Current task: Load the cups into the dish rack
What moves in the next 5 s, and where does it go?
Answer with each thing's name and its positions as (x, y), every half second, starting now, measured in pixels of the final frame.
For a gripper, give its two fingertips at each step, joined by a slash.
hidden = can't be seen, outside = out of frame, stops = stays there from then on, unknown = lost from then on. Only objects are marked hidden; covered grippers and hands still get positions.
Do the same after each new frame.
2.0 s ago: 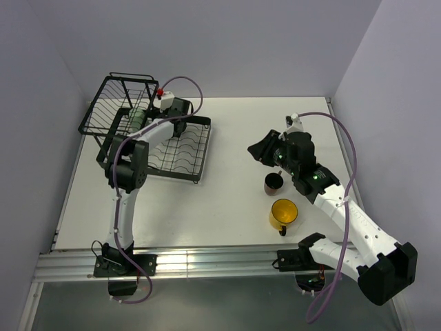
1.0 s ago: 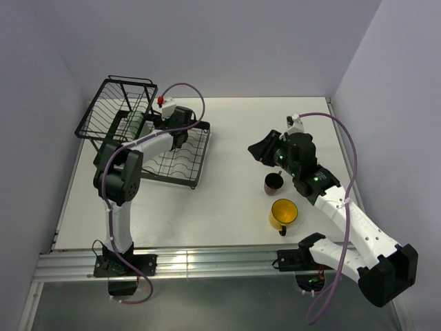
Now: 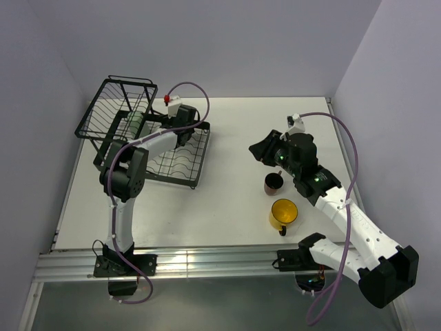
small brown mug: (274, 183) (274, 183) (274, 183) (274, 183) (274, 183) (274, 183) (274, 183) (274, 183) (274, 184) (264, 175) (245, 157)
robot's left gripper: (170, 132)/(184, 127) (169, 135)/(185, 130) (166, 133)/(186, 127) (180, 121)/(203, 116) (188, 116)/(213, 112) (183, 122)/(207, 119) (183, 124)/(208, 121) (184, 125)/(209, 122) (185, 126)/(209, 124) (186, 131)/(210, 128) (183, 130)/(202, 126)
robot's right gripper: (250, 147)/(255, 148) (250, 147)/(255, 148) (251, 147)/(256, 149) (266, 152)/(272, 154) (273, 163)/(279, 166) (270, 179)/(275, 180) (268, 180)/(274, 182) (266, 179)/(274, 181) (263, 182)/(269, 183) (264, 180)/(265, 180) (245, 156)/(245, 156)

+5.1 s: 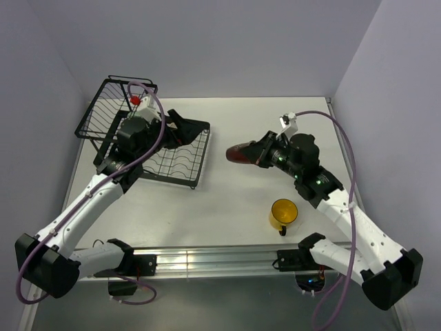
small brown mug: (241, 153) (225, 150) (228, 144) (226, 144) (223, 145) (222, 144) (212, 132) (200, 117) (197, 114) (195, 118) (194, 125)
robot's left gripper: (185, 131)/(202, 127) (204, 131)/(214, 132) (210, 138)/(215, 139) (219, 143)/(220, 144) (222, 145)/(223, 145) (222, 145)/(223, 144) (211, 139)/(213, 138) (183, 115)/(197, 113) (185, 109)/(202, 109) (186, 119)/(202, 120) (186, 125)/(201, 127)
robot's right gripper: (241, 150)/(241, 150) (231, 147)/(231, 147) (236, 143)/(236, 143) (232, 145)/(232, 144) (228, 148)/(228, 148) (229, 146)/(231, 144) (234, 146)/(239, 143) (246, 150)/(254, 150) (246, 154)/(254, 155) stops

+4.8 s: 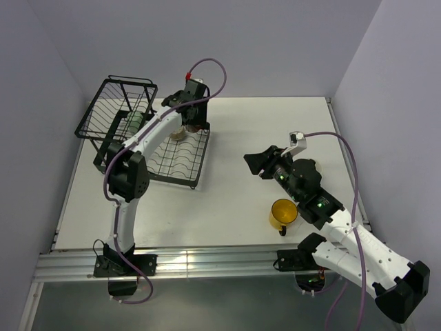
small brown mug: (194, 121) (195, 128) (196, 134) stops
robot's left gripper: (185, 121)/(200, 122) (187, 128)/(202, 129) (188, 132)/(202, 134) (187, 132)/(202, 133) (186, 132)/(203, 134) (185, 127)/(202, 128) (181, 110)/(200, 111) (187, 99)/(209, 100) (190, 110)/(211, 112) (191, 113)/(212, 115) (192, 117)/(212, 119)
robot's right gripper: (245, 155)/(254, 156) (244, 156)/(254, 157) (243, 157)/(253, 158) (243, 157)/(252, 158) (243, 157)/(252, 158) (246, 155)/(255, 156) (266, 148)/(278, 153) (296, 151)/(307, 158) (299, 159)/(307, 165) (298, 161)/(307, 166) (300, 165)/(300, 165)

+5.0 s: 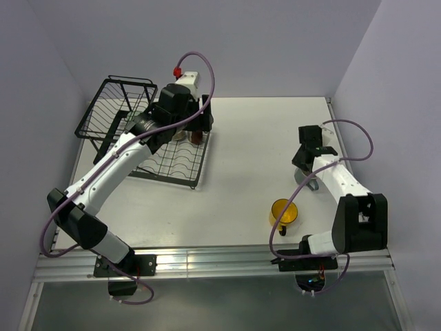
grey-blue mug: (308, 173) (281, 153) (251, 150) (248, 147) (245, 146) (242, 146) (239, 146) (236, 149) (223, 139) (201, 136) (184, 137)
robot's left gripper: (192, 117)/(212, 119) (201, 122)/(220, 125) (213, 128)/(228, 134) (226, 132)/(237, 142) (231, 139)/(239, 149) (230, 142)/(237, 151) (228, 142)/(235, 149) (224, 146)/(232, 152) (208, 135)/(218, 139) (183, 119)/(202, 119) (168, 134)/(189, 135)
robot's right gripper: (300, 165)/(300, 165) (277, 145)/(277, 146) (258, 142)/(258, 143) (257, 140)/(257, 140) (252, 141)/(252, 141) (249, 141)/(248, 141) (246, 140)/(246, 140) (247, 138)/(246, 139) (249, 136)/(251, 138) (255, 136)/(260, 139) (254, 140)/(260, 143)

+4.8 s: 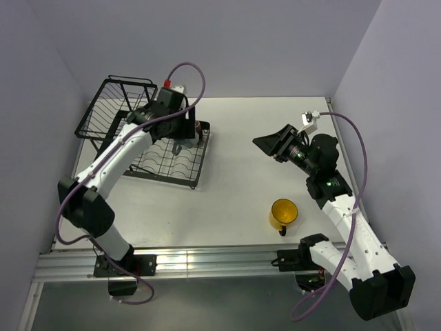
grey-blue mug: (186, 137) (180, 139) (175, 141) (170, 142) (170, 142) (169, 142) (168, 141) (168, 142) (168, 143) stops
robot's left gripper: (172, 133)/(193, 134) (166, 132)/(187, 133) (165, 135)/(185, 137) (161, 137)/(180, 139) (161, 137)/(180, 139) (160, 137)/(179, 138) (158, 135)/(178, 136) (158, 136)/(178, 137) (156, 141)/(178, 141) (155, 139)/(177, 139) (157, 142)/(179, 143)

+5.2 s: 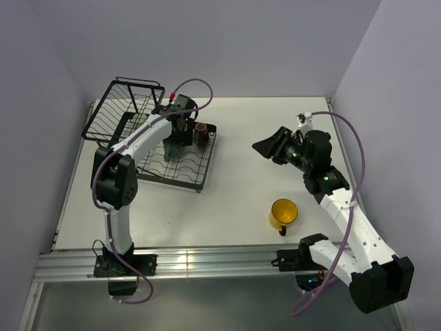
robot's left gripper: (159, 142)/(182, 144) (160, 142)/(183, 145) (160, 142)/(183, 146) (161, 142)/(184, 146) (163, 140)/(185, 144) (162, 135)/(185, 140) (175, 126)/(198, 132) (179, 109)/(208, 113) (182, 116)/(210, 120) (181, 117)/(209, 121) (176, 126)/(203, 130)
robot's right gripper: (253, 145)/(260, 148) (253, 145)/(260, 148) (253, 145)/(260, 148) (253, 145)/(260, 148) (253, 145)/(260, 148) (253, 145)/(260, 148) (259, 149)/(268, 151) (265, 185)/(277, 187) (270, 201)/(280, 203) (268, 212)/(278, 214) (268, 210)/(268, 210)

